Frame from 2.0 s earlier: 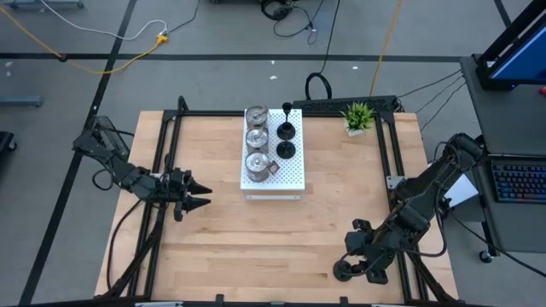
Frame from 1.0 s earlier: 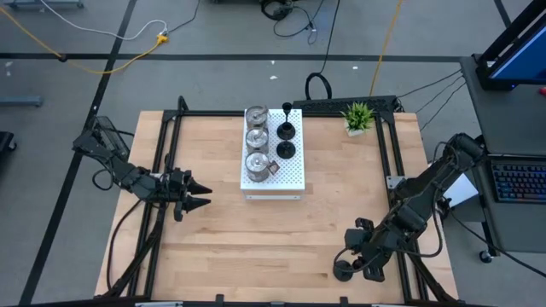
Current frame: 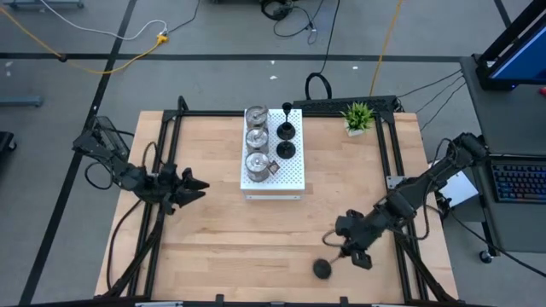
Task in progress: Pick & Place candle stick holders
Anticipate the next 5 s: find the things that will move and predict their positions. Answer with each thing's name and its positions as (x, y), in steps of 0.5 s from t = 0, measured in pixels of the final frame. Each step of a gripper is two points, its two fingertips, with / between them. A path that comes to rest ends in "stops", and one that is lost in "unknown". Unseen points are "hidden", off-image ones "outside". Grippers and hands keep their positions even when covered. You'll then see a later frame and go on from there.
black candlestick holder: (329, 263) (316, 257) (311, 255) (309, 263) (306, 271) (304, 279) (304, 283) (302, 283) (301, 281) (299, 282) (296, 283)
robot's left gripper: (210, 186)/(206, 194) (215, 191)/(210, 199) (242, 217)/(239, 230) (268, 242)/(267, 256) (287, 257)/(288, 269) (294, 264)/(296, 275) (301, 273)/(304, 284) (306, 271)/(308, 282) (306, 273)/(308, 283) (306, 280)/(306, 281) (304, 284)/(304, 284)
robot's right gripper: (343, 253)/(342, 253) (330, 243)/(330, 243) (327, 239)/(326, 239) (322, 241)/(322, 241) (323, 246)/(322, 246) (321, 261)/(321, 261) (321, 267)/(321, 266) (319, 265)/(319, 264) (318, 262)/(317, 262) stops

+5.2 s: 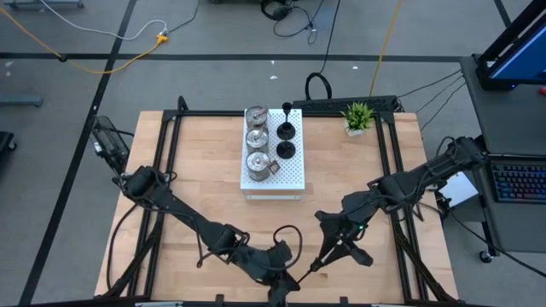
black candlestick holder: (295, 284) (299, 275) (300, 249) (302, 223) (304, 201) (303, 196) (302, 188) (300, 167) (292, 161) (289, 156) (290, 156)
robot's left gripper: (300, 287)/(300, 287) (303, 275)/(303, 276) (306, 247)/(306, 248) (305, 209)/(305, 209) (308, 198)/(308, 198) (308, 195)/(308, 195) (304, 189)/(309, 196) (276, 179)/(287, 198) (224, 170)/(236, 185) (203, 166)/(212, 180) (194, 159)/(202, 173)
robot's right gripper: (324, 266)/(321, 261) (336, 269)/(333, 265) (314, 242)/(313, 236) (305, 209)/(303, 199) (300, 195)/(297, 181) (298, 187)/(298, 186) (296, 179)/(296, 178) (294, 163)/(294, 162) (288, 153)/(288, 153) (283, 149)/(283, 148) (285, 148)/(286, 147)

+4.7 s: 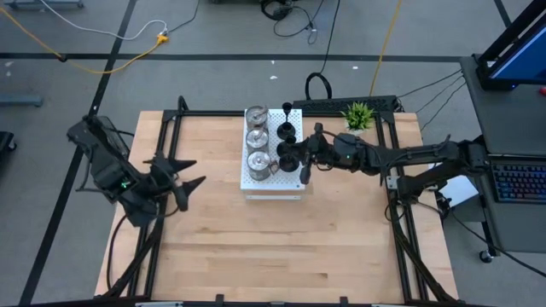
robot's left gripper: (198, 162)/(207, 177) (193, 157)/(201, 172) (193, 157)/(201, 172) (193, 158)/(201, 172) (197, 167)/(203, 180) (195, 166)/(200, 179) (192, 163)/(196, 177) (205, 176)/(208, 190) (207, 167)/(208, 181) (201, 165)/(202, 178) (201, 165)/(202, 178)
robot's right gripper: (284, 147)/(284, 146) (285, 148)/(286, 148) (281, 153)/(281, 153) (281, 154)/(281, 153) (281, 155)/(282, 154) (281, 158)/(283, 152) (287, 161)/(291, 152) (299, 162)/(302, 155) (306, 162)/(307, 159) (322, 160)/(322, 160) (340, 169)/(340, 169)

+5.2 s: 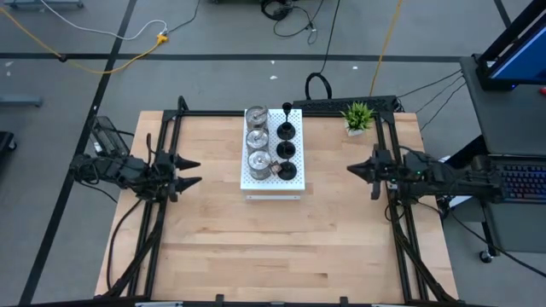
robot's right gripper: (347, 168)/(347, 168) (339, 173)/(339, 173) stops

